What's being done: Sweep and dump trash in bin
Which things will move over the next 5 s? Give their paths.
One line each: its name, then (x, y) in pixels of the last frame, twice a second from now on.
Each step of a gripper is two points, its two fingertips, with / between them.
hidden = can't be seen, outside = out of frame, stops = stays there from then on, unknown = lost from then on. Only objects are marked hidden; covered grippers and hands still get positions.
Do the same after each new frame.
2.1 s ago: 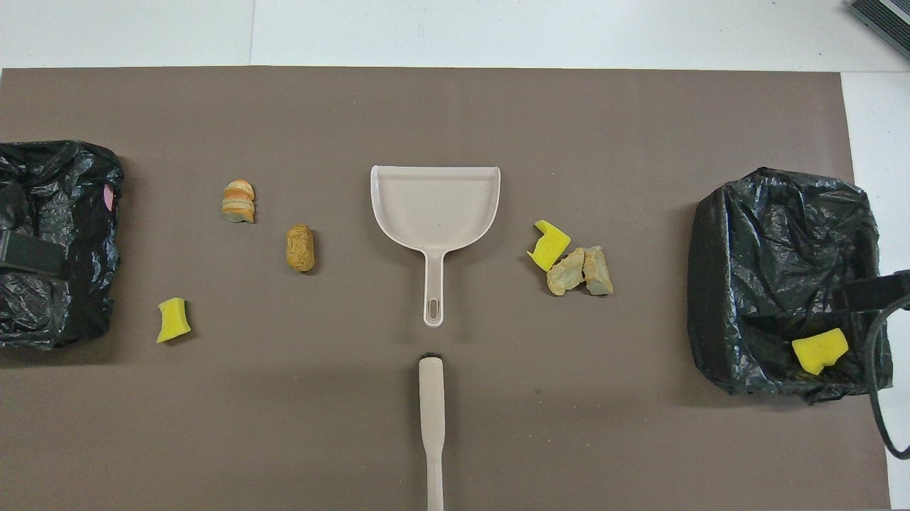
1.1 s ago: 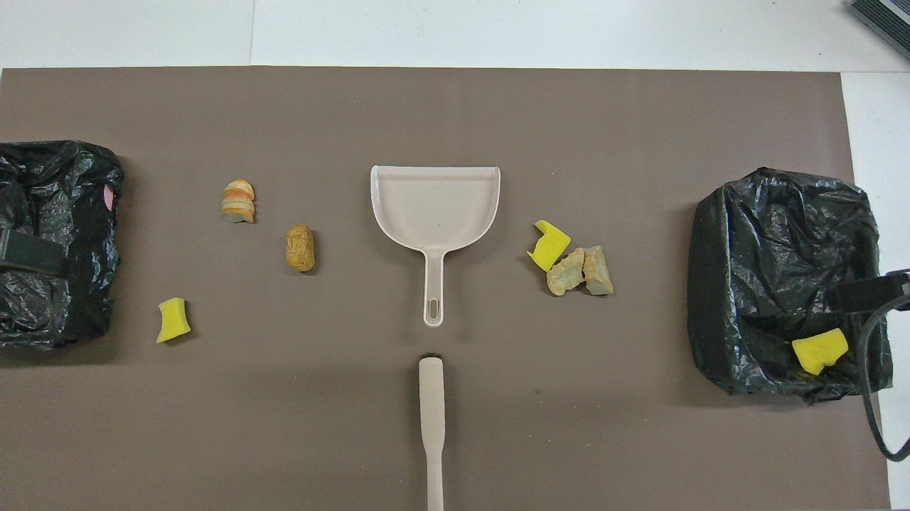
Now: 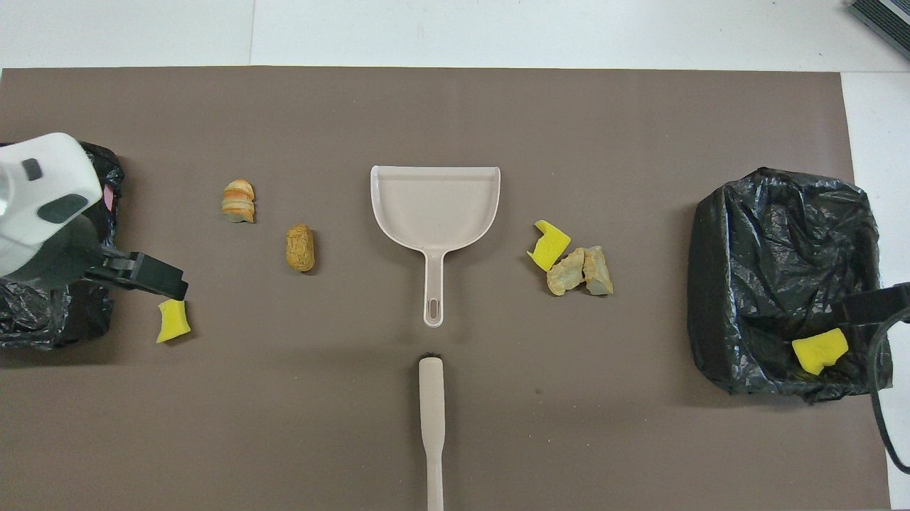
beige hand brush: (432, 437) (432, 437) (432, 437) (432, 437) (432, 437) (432, 437) (421, 433) (400, 426) (303, 382) (200, 350) (152, 347)
robot's left gripper: (177, 289)/(110, 279) (291, 358)/(230, 340) (386, 410)/(328, 396) (443, 466)/(387, 456) (458, 492)/(406, 484) (452, 487)/(416, 481) (443, 483)/(428, 481) (415, 473)/(399, 473) (320, 418)/(303, 422) (210, 372)/(193, 380) (170, 375)/(153, 383)
robot's right gripper: outside/(842, 312) outside/(861, 339) outside/(845, 346) (847, 310)/(774, 316) (732, 265)/(667, 264) (642, 228)/(582, 222) (565, 227)/(508, 219) (499, 246)/(444, 240) (469, 263)/(415, 260) (461, 285)/(408, 284) (445, 291)/(423, 290)

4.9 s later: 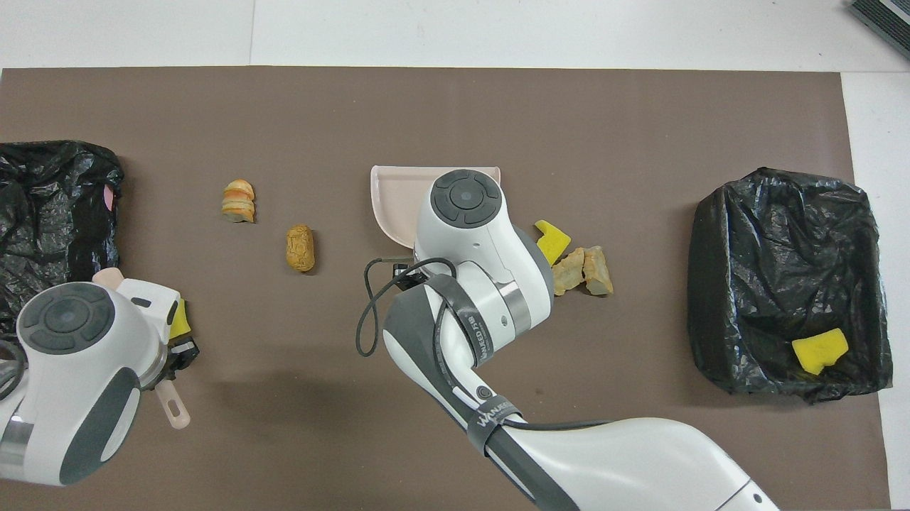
beige dustpan: (435, 224) (438, 224) (429, 212) (451, 199) (479, 214) (460, 260) (445, 283) (430, 288) (425, 297) stops
beige hand brush: (142, 348) (187, 342) (184, 280) (173, 246) (213, 244) (278, 265) (236, 251) (273, 262) (293, 269) (332, 295) (371, 312)
small striped croissant: (239, 202) (239, 202) (239, 202) (239, 202) (249, 204) (326, 224) (327, 224) (327, 224) (331, 226) (371, 244) (422, 264)
brown oblong bread roll: (300, 248) (300, 248) (300, 248) (300, 248) (305, 250) (341, 260) (341, 260) (341, 260) (346, 264) (372, 284) (424, 308)
yellow sponge scrap: (175, 319) (210, 321) (218, 276) (211, 252) (237, 254) (314, 276) (309, 268) (310, 269) (322, 279) (355, 309) (411, 335)
robot's left gripper: (164, 372)/(147, 381) (197, 371)/(181, 375) (213, 315)/(197, 318) (171, 280)/(156, 282) (217, 275)/(202, 276) (283, 297)/(268, 298) (236, 284)/(220, 286) (276, 294)/(261, 295) (290, 299)/(276, 299) (331, 330)/(317, 329) (372, 347)/(359, 346)
robot's right gripper: (450, 290)/(419, 290) (443, 291)/(425, 290) (445, 285)/(427, 287) (497, 266)/(479, 273) (562, 257)/(551, 273) (545, 279)/(539, 297) (530, 298)/(524, 316) (514, 302)/(509, 320) (506, 311)/(501, 329) stops

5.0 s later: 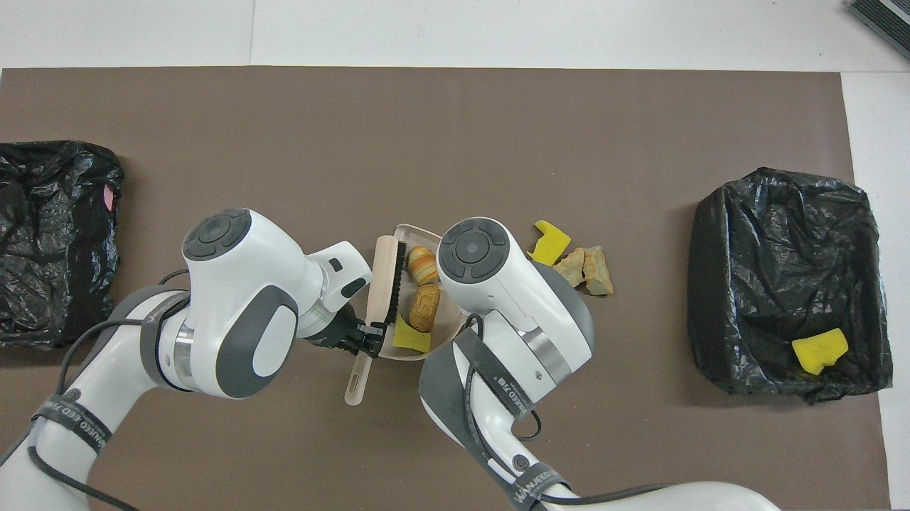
beige dustpan: (427, 297) (427, 297) (457, 258) (548, 220) (706, 217) (835, 242) (896, 282) (897, 290) (892, 282) (899, 272) (907, 261)
beige hand brush: (375, 315) (315, 266) (247, 256) (289, 297) (386, 375) (411, 412) (408, 422) stops
small striped croissant: (422, 264) (422, 264) (457, 222) (549, 183) (699, 178) (831, 206) (897, 245) (891, 259) (868, 250) (805, 233) (805, 233)
brown oblong bread roll: (424, 308) (424, 308) (452, 269) (535, 234) (686, 229) (822, 256) (889, 296) (882, 306) (857, 292) (825, 273) (830, 265)
yellow sponge scrap: (411, 335) (405, 335) (428, 294) (503, 256) (648, 251) (781, 276) (852, 315) (846, 323) (830, 316) (841, 304) (855, 292)
robot's left gripper: (374, 348)/(360, 347) (317, 302)/(302, 303) (251, 289)/(236, 291) (294, 326)/(278, 328) (396, 405)/(381, 407) (424, 445)/(409, 447) (421, 456)/(403, 459) (415, 407)/(360, 419) (335, 300)/(280, 311) (218, 259)/(156, 263) (141, 256)/(67, 255)
robot's right gripper: (508, 313)/(503, 331) (508, 313)/(503, 330) (543, 288)/(534, 306) (637, 272)/(625, 290) (802, 278)/(788, 296) outside outside outside outside outside outside

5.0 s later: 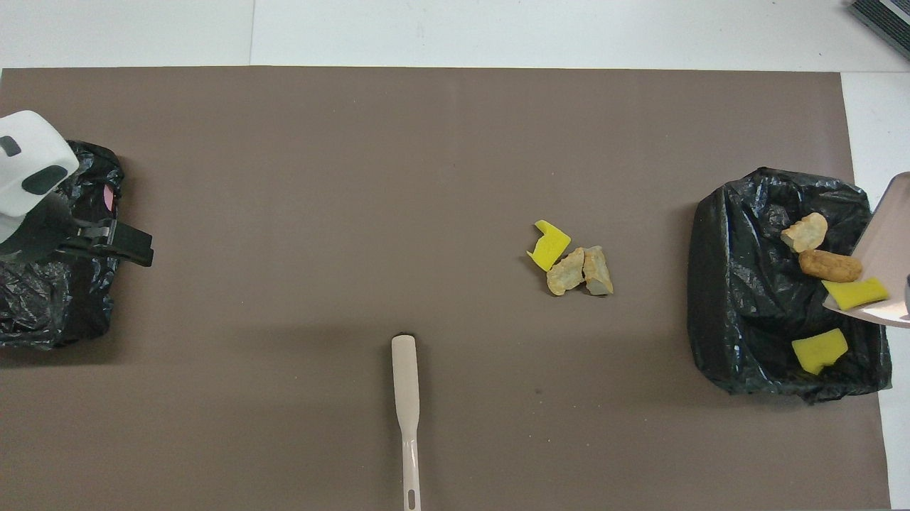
beige dustpan: (907, 261) (907, 262) (907, 264) (905, 264) (859, 227) (794, 174) (669, 153) (533, 158) (443, 171) (399, 197) (392, 201)
brown oblong bread roll: (830, 265) (828, 266) (824, 272) (815, 290) (812, 295) (812, 295) hidden (812, 295) stops
yellow sponge scrap: (855, 292) (855, 287) (848, 290) (844, 309) (843, 315) (843, 315) hidden (843, 315) stops
robot's left gripper: (143, 256)/(70, 255) (111, 245)/(31, 244) (106, 238)/(25, 238) (101, 238)/(19, 237) stops
robot's right gripper: outside outside outside outside outside outside/(899, 254) (725, 236)/(703, 245) (557, 229)/(538, 232) (449, 239)/(430, 240) (412, 266)/(395, 268) (408, 267)/(390, 268)

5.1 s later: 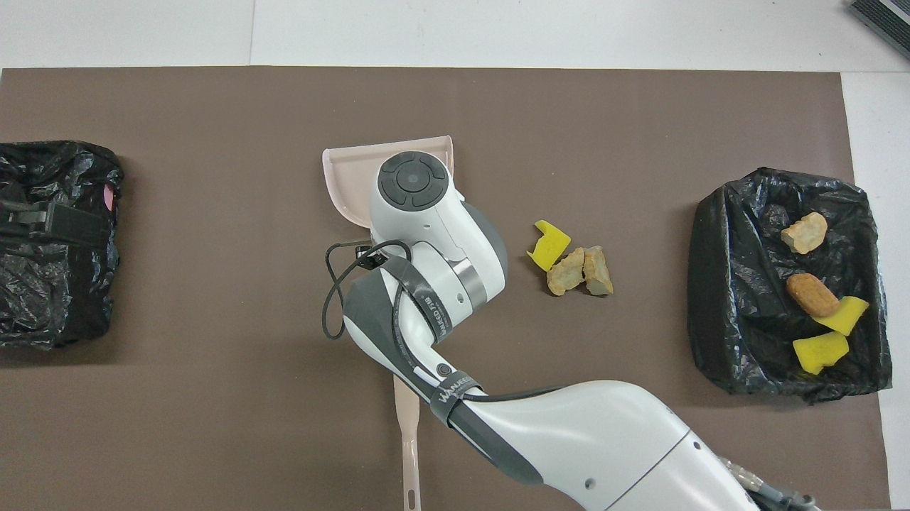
beige dustpan: (392, 200) (392, 201) (392, 202) (392, 202) (392, 202) (392, 202) (392, 202) (380, 184) (333, 141) (306, 128) (296, 165)
robot's left gripper: (95, 239)/(12, 238) (96, 247)/(12, 246) (197, 234)/(123, 229) (344, 216)/(281, 212) (395, 215)/(339, 214) (425, 254)/(373, 260) (415, 261)/(386, 266) (399, 249)/(382, 253) (319, 210)/(301, 208) (243, 195)/(229, 185) (206, 198)/(200, 181)
robot's right gripper: (408, 266)/(390, 268) (434, 253)/(385, 255) (509, 261)/(446, 260) (565, 344)/(495, 344) (547, 437)/(483, 442) (475, 444)/(417, 452) (449, 467)/(393, 475) (447, 487)/(391, 493) (444, 491)/(389, 496) (428, 481)/(390, 485) (417, 468)/(401, 469)

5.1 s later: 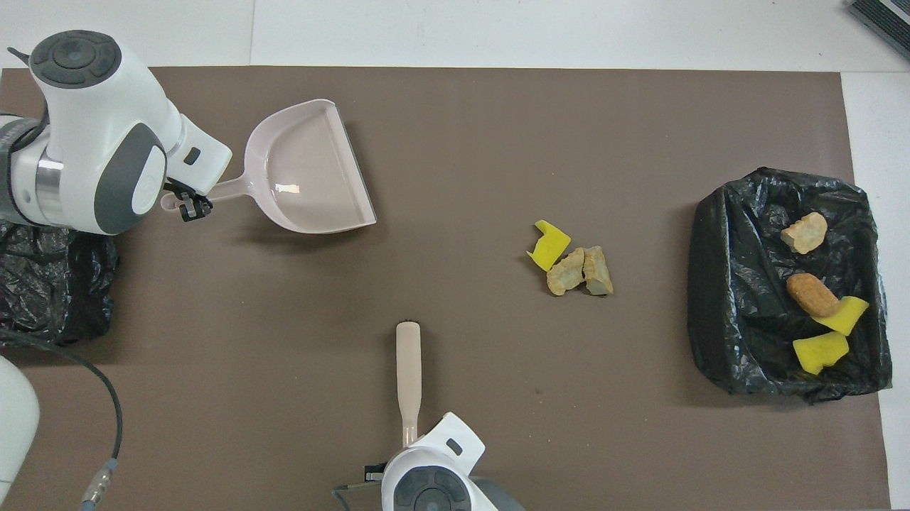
beige dustpan: (294, 175) (314, 232) (325, 240) (340, 251) (348, 254) (358, 257) (374, 265) stops
beige hand brush: (409, 413) (459, 381) (577, 329) (629, 312) (625, 308) (580, 310) (524, 318) (469, 330) (473, 316) (505, 290) (486, 284)
notched yellow sponge scrap: (549, 244) (549, 244) (549, 244) (549, 244) (544, 242) (522, 237) (484, 234) (450, 233) (439, 230) stops
tan lumpy chunk: (566, 273) (566, 273) (566, 273) (566, 273) (556, 271) (520, 272) (466, 277) (416, 282) (394, 281) (385, 281) (385, 281)
tan angular chunk: (597, 271) (597, 271) (597, 271) (597, 271) (587, 271) (550, 274) (495, 280) (445, 287) (422, 290) stops
robot's left gripper: (201, 205)/(196, 188) (219, 245)/(218, 228) (232, 252)/(231, 235) (252, 265)/(251, 247) (256, 270)/(254, 252) (272, 275)/(269, 257) (286, 286)/(283, 268) stops
robot's right gripper: (417, 466)/(402, 467) (466, 442)/(449, 443) (584, 389)/(567, 389) (657, 362)/(640, 363) (646, 354)/(631, 356) (596, 358)/(581, 360) (538, 366)/(523, 367) (475, 381)/(461, 381) (453, 385)/(438, 384) (529, 345)/(514, 349) (506, 330)/(492, 334)

